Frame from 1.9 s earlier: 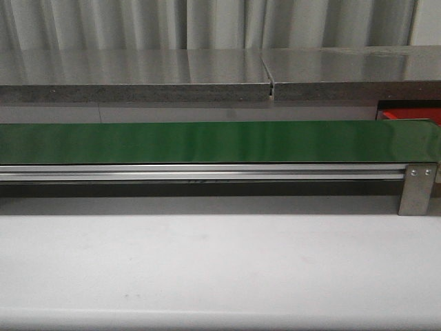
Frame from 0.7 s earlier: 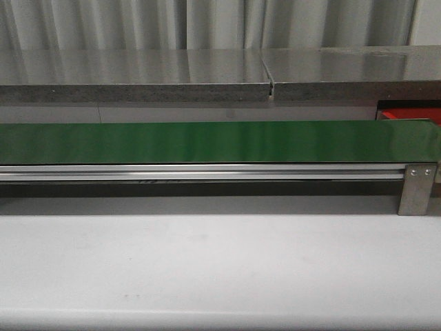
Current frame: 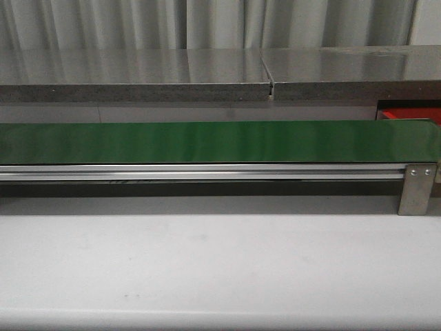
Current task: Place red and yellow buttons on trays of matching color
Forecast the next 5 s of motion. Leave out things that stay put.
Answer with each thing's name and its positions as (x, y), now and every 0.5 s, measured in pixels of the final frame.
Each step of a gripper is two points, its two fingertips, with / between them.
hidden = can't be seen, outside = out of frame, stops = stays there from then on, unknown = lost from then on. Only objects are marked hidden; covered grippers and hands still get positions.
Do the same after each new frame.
red push button: hidden hidden hidden hidden hidden (5, 121) (20, 120) (38, 120) (58, 120) (77, 119) (94, 119)

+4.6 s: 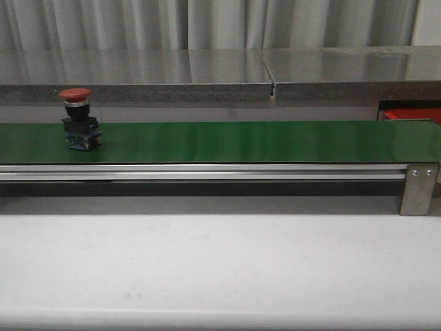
red push button: (81, 119) (97, 119) (114, 119) (134, 119) (153, 119) (173, 119) (191, 119) (211, 119) (231, 119) (251, 119) (268, 118)
yellow push button: hidden hidden hidden hidden hidden hidden hidden (2, 120) (14, 119) (31, 119) (48, 118)

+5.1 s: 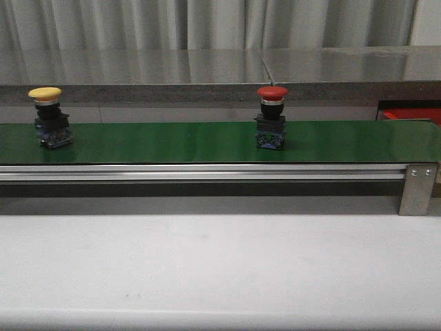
red push button: (271, 118) (289, 118) (309, 117) (325, 116) (361, 102) (401, 81) hidden (440, 128) stops
yellow push button: (51, 118) (68, 118) (85, 117) (104, 117) (123, 117) (142, 117) (162, 117) (180, 117) (197, 117) (216, 117) (234, 117)
robot's right gripper: outside (375, 5)/(428, 1) (325, 46)/(371, 42) (310, 97)/(351, 92) (320, 102)/(344, 99) (440, 56)/outside outside (436, 108)/outside (430, 108)/outside (419, 57)/outside (379, 44)/(418, 43)

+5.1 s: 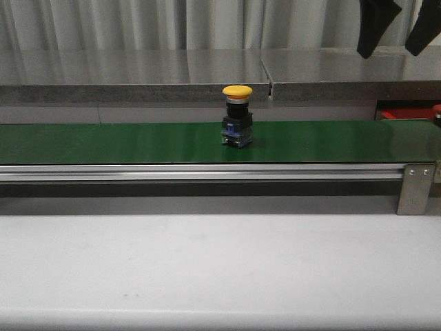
yellow push button: (237, 117) (256, 116) (270, 116) (289, 108) (322, 72) hidden hidden hidden hidden hidden hidden
robot's right gripper: (372, 44)/(412, 42) (297, 62)/(332, 58) (264, 105)/(296, 99) (266, 107)/(286, 103) (342, 49)/(368, 46) outside outside outside outside outside outside

